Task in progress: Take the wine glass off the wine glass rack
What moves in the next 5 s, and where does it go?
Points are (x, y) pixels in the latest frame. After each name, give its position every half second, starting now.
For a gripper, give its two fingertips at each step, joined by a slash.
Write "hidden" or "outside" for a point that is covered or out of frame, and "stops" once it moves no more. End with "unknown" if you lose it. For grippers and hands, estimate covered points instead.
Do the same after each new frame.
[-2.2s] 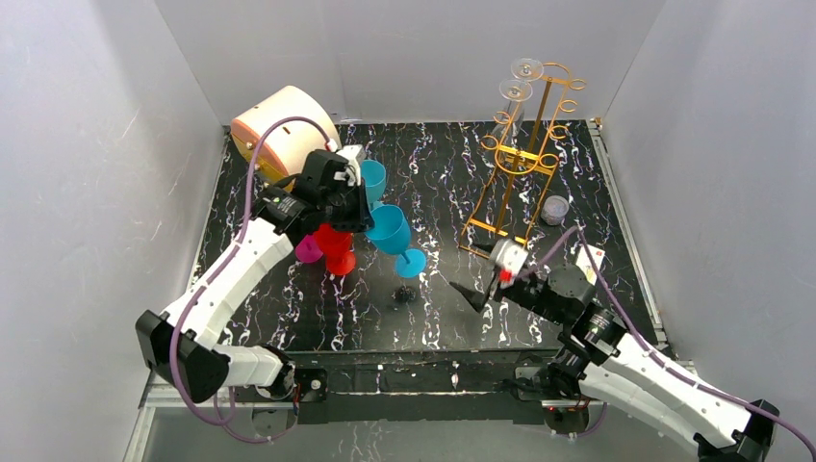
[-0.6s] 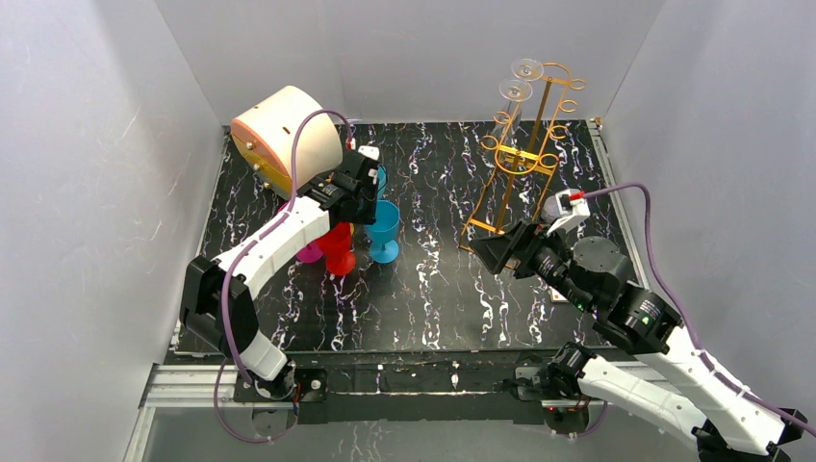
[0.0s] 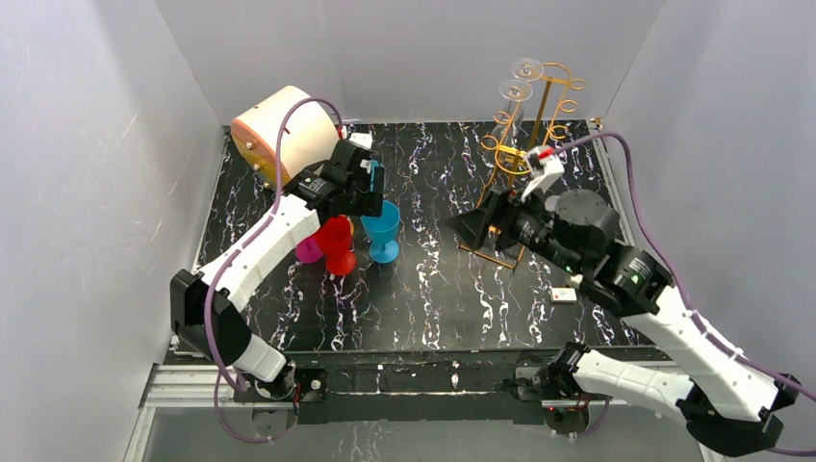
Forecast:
robot's left gripper: (345, 203)/(374, 207) (339, 198)/(376, 199) (333, 203)/(374, 204) (326, 206)/(369, 206) stops
robot's right gripper: (447, 218)/(476, 211) (446, 127)/(479, 125) (500, 81)/(525, 88) (525, 77)/(544, 87) (519, 90)/(535, 99) (521, 93)/(531, 99) (518, 94)/(525, 99) (521, 92)/(525, 95) (520, 93)/(528, 99) (525, 92)/(532, 98) (527, 90)/(528, 91)

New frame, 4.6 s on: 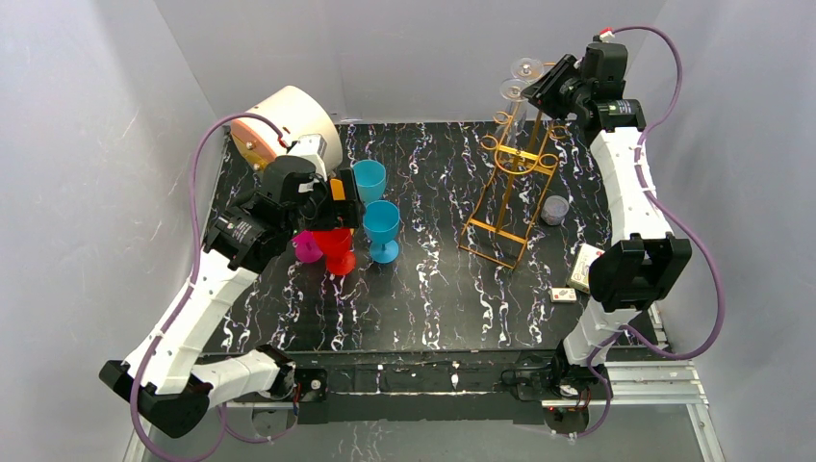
clear wine glass: (509, 117) (514, 117) (515, 119) (509, 118) (506, 117) (509, 117) (507, 113) (500, 108) (488, 107) (466, 119) (440, 143)
robot's right gripper: (525, 92)/(532, 98) (527, 90)/(528, 91) (528, 89)/(528, 90) (525, 91)/(525, 92) (524, 89)/(528, 97) (529, 93)/(529, 93) (525, 88)/(525, 88) (522, 81)/(522, 81) (501, 82)/(501, 82) (479, 84)/(479, 84) (459, 91)/(459, 91)

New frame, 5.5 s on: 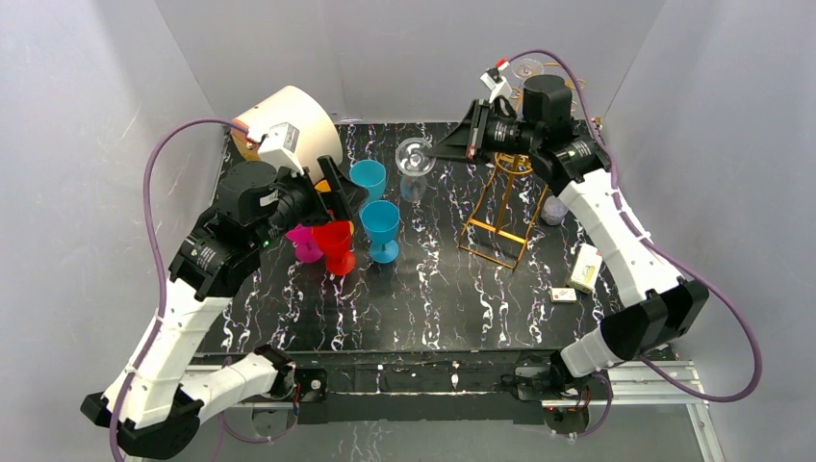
clear wine glass: (414, 167) (423, 193) (430, 216) (432, 220) (436, 224) (441, 227) (442, 229) (441, 233) (441, 238) (439, 240) (435, 244)
robot's left gripper: (329, 194)/(368, 190) (394, 205)/(415, 204) (418, 218)/(424, 218) (424, 221)/(425, 221) (430, 224)/(431, 224) (437, 231)/(438, 232) (439, 232)/(440, 232) (435, 233)/(442, 235) (417, 232)/(439, 236) (396, 228)/(427, 230) (368, 211)/(405, 207)
robot's right gripper: (429, 151)/(429, 151) (439, 200)/(439, 200) (442, 208)/(442, 208) (443, 213)/(444, 213) (443, 233)/(449, 232) (445, 237)/(446, 236) (443, 239)/(443, 239) (444, 245)/(444, 245) (447, 254)/(447, 254) (450, 275)/(450, 275) (457, 300)/(457, 300)

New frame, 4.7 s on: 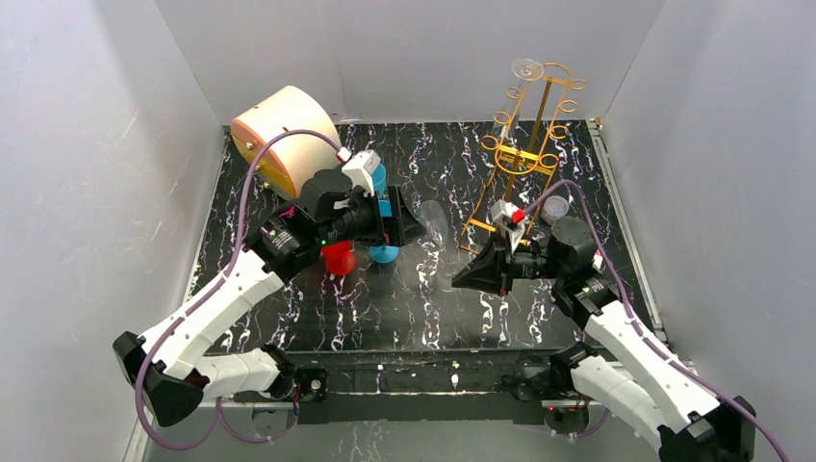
clear wine glass: (437, 240) (434, 247) (435, 241) (436, 240) (437, 244) (434, 245) (429, 244) (425, 244) stops
robot's left gripper: (393, 228)/(425, 229) (362, 206)/(399, 199) (374, 213)/(406, 201) (376, 211)/(408, 197) (380, 204)/(409, 189) (392, 217)/(415, 206) (395, 220)/(411, 215) (398, 223)/(408, 222) (399, 228)/(402, 228) stops
robot's right gripper: (451, 278)/(451, 278) (458, 301)/(458, 301) (460, 292)/(460, 292) (460, 289)/(460, 289) (462, 294)/(462, 294) (462, 290)/(462, 290) (460, 283)/(460, 283) (459, 281)/(459, 281) (460, 276)/(460, 276) (461, 276)/(460, 274) (462, 276)/(459, 269)

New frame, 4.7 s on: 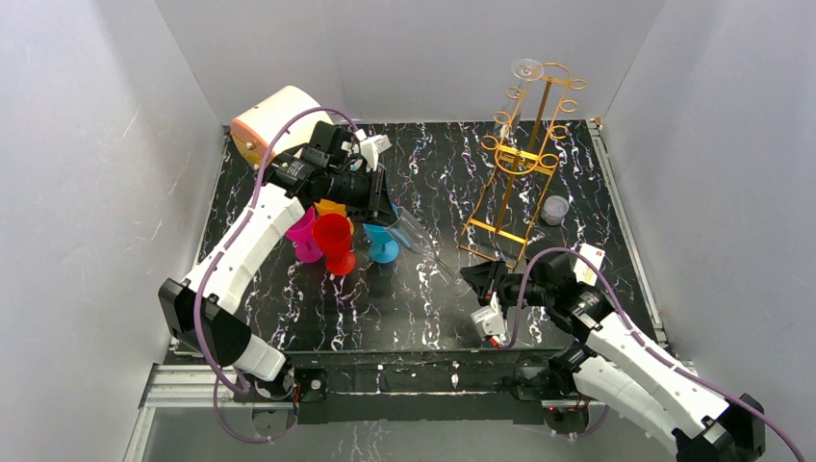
clear wine glass: (422, 244) (418, 244) (415, 244) (407, 249) (398, 257) (371, 261) (351, 266) stops
robot's left gripper: (397, 226)/(399, 226) (395, 226)/(398, 226) (393, 222)/(396, 222) (390, 221)/(393, 222) (386, 225)/(388, 225) (371, 239)/(374, 240) (337, 244)/(341, 245) (325, 249)/(329, 249) stops
robot's right gripper: (461, 276)/(459, 273) (462, 276)/(459, 269) (464, 278)/(461, 268) (466, 279)/(464, 267) (466, 282)/(465, 268) (463, 297)/(472, 256) (470, 266)/(497, 250) (480, 248)/(504, 254) (508, 248)/(542, 264) (536, 243)/(573, 261) (572, 220)/(601, 246)

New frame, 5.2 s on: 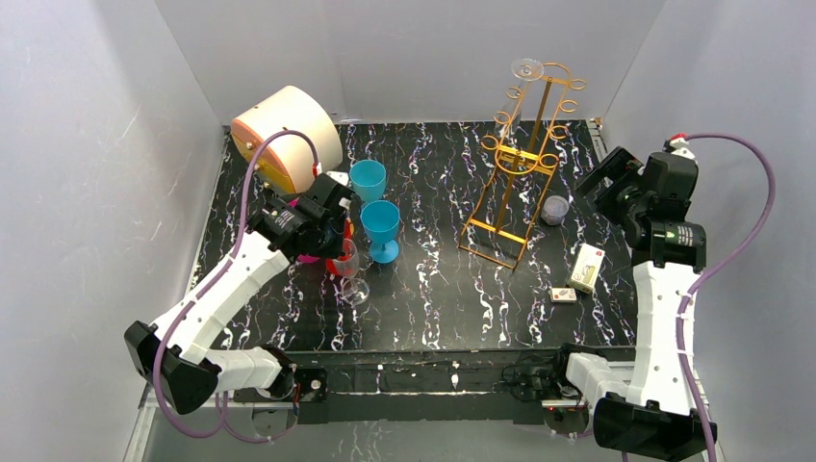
robot's left gripper: (330, 249)/(333, 249) (331, 246)/(336, 246) (323, 237)/(338, 238) (318, 219)/(346, 220) (317, 215)/(359, 214) (306, 217)/(351, 214) stops
robot's right gripper: (580, 182)/(611, 207) (583, 159)/(616, 184) (572, 138)/(602, 159) (565, 106)/(585, 123) (539, 75)/(556, 89) (536, 64)/(552, 76) (532, 68)/(546, 79) (533, 63)/(546, 73) (530, 64)/(539, 71) stops

